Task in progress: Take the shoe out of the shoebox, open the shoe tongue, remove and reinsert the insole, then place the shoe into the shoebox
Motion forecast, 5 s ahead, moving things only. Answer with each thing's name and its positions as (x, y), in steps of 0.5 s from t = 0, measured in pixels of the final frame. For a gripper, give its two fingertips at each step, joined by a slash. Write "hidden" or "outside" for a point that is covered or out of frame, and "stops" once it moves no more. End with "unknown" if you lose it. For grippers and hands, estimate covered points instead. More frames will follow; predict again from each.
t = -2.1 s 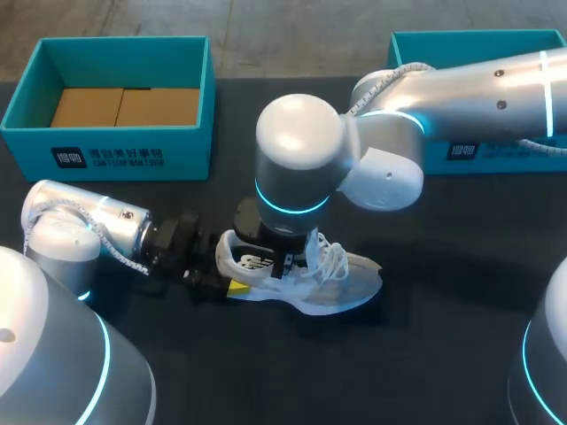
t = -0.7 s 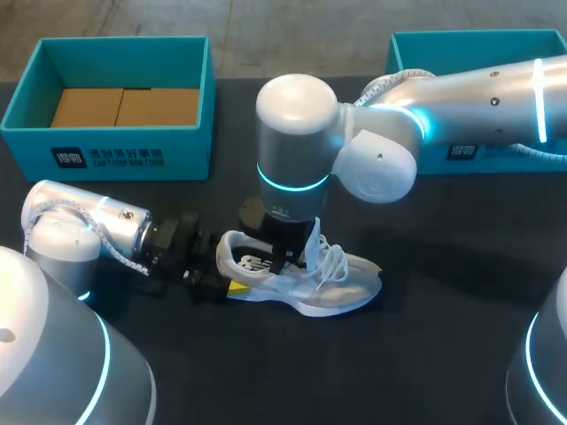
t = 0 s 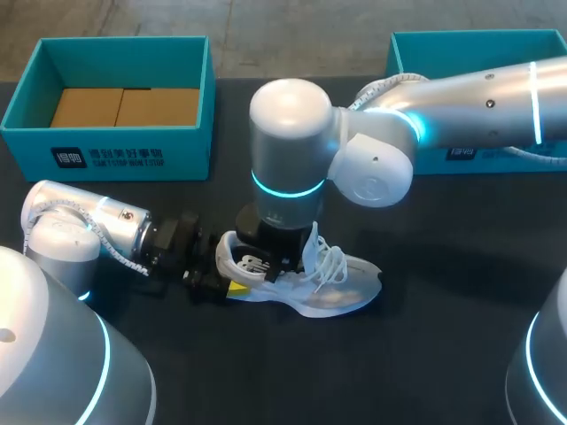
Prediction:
black insole: (299, 279) (299, 279) (299, 277) (299, 277) (299, 277) (299, 278) (299, 278) (299, 277) (300, 273) (301, 269) (301, 266)
robot's right gripper: (284, 287)/(289, 276) (284, 284)/(291, 270) (283, 280)/(292, 263) (280, 282)/(290, 265) (276, 289)/(285, 273) (276, 288)/(278, 285) (277, 290)/(279, 287) (279, 286)/(280, 283) (288, 273)/(290, 270) (293, 258)/(294, 255) (290, 252)/(292, 248)

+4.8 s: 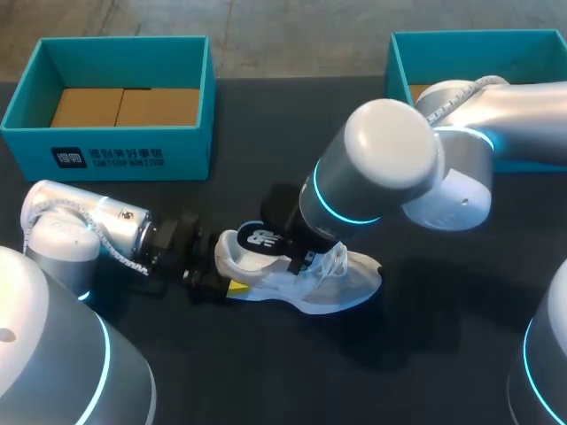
robot's right gripper: (292, 254)/(293, 251) (287, 253)/(291, 243) (285, 257)/(291, 244) (283, 255)/(289, 241) (271, 245)/(276, 230) (270, 230)/(273, 219) (266, 220)/(270, 209) (263, 224)/(268, 207) (258, 217)/(260, 206) (258, 228)/(258, 219) (253, 235)/(252, 227)

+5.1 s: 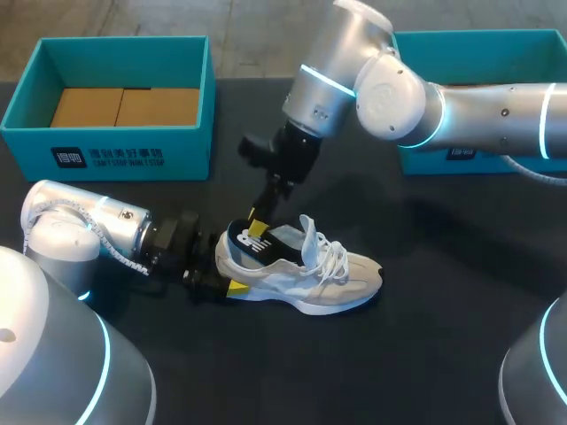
black insole: (298, 267) (298, 267) (298, 269) (297, 268) (295, 264) (294, 260) (294, 260) (294, 261) (294, 261) (293, 262) (287, 254)
robot's right gripper: (253, 236)/(252, 229) (253, 240)/(252, 234) (253, 244)/(252, 238) (251, 241)/(251, 240) (252, 226)/(251, 225) (249, 220)/(249, 219) (253, 228)/(251, 224) (250, 234)/(248, 231) (252, 239)/(250, 236) (249, 236)/(248, 235) (244, 224)/(243, 223)

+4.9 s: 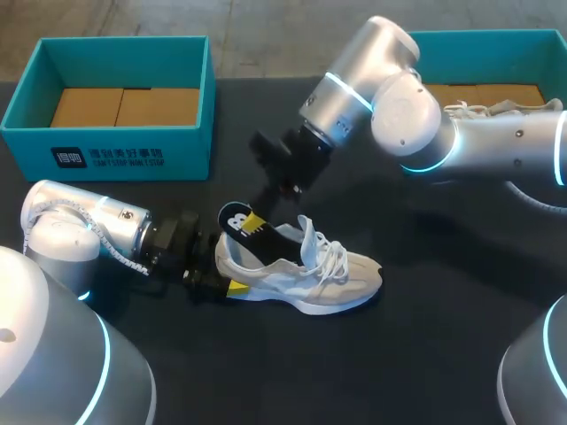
black insole: (290, 259) (276, 238) (276, 220) (269, 199) (268, 176) (269, 150) (270, 130) (274, 117) (294, 106) (318, 97) (330, 87)
robot's right gripper: (246, 229)/(245, 228) (236, 196)/(236, 195) (247, 177)/(247, 176) (245, 169)/(245, 168) (239, 135)/(239, 134) (239, 96)/(239, 95) (250, 90)/(250, 89) (252, 73)/(252, 72) (280, 50)/(280, 49) (313, 50)/(313, 49) (322, 36)/(322, 35)

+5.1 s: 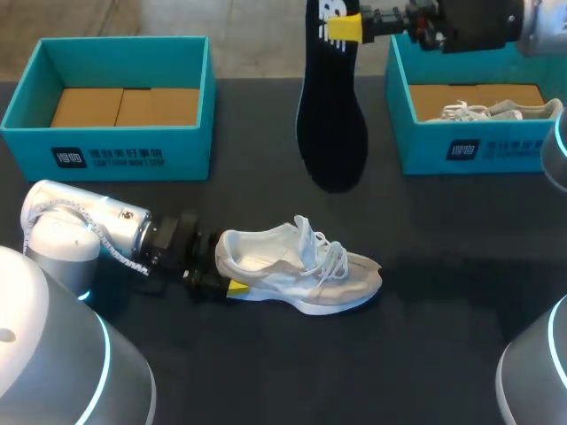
black insole: (332, 85) (361, 85) (384, 84) (391, 81) (417, 81) (436, 113) (432, 146) (428, 163) (417, 162) (414, 159) (412, 157)
robot's right gripper: (327, 29)/(327, 29) (365, 28)/(365, 28) (381, 18)/(381, 17) (390, 12)/(389, 11) (420, 0)/(420, 0) (436, 36)/(435, 36) (437, 74)/(437, 74) (432, 93)/(432, 92) (418, 92)/(418, 92) (409, 86)/(409, 86) (412, 87)/(412, 86)

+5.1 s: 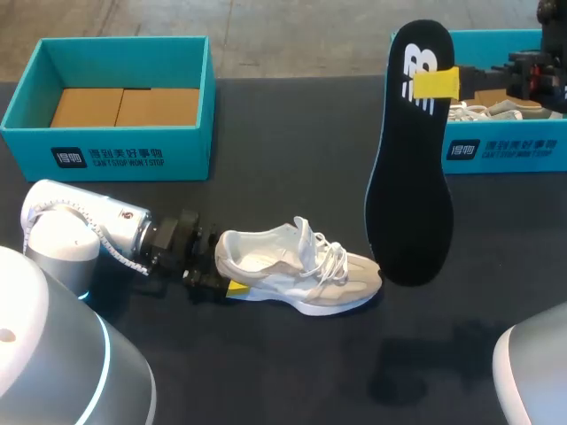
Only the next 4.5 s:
robot's left gripper: (257, 255)/(249, 287) (253, 252)/(241, 288) (239, 247)/(227, 284) (218, 241)/(204, 278) (211, 235)/(194, 272) (210, 223)/(191, 260) (210, 224)/(191, 260) (208, 224)/(189, 261) (210, 225)/(191, 263) (221, 222)/(203, 259)

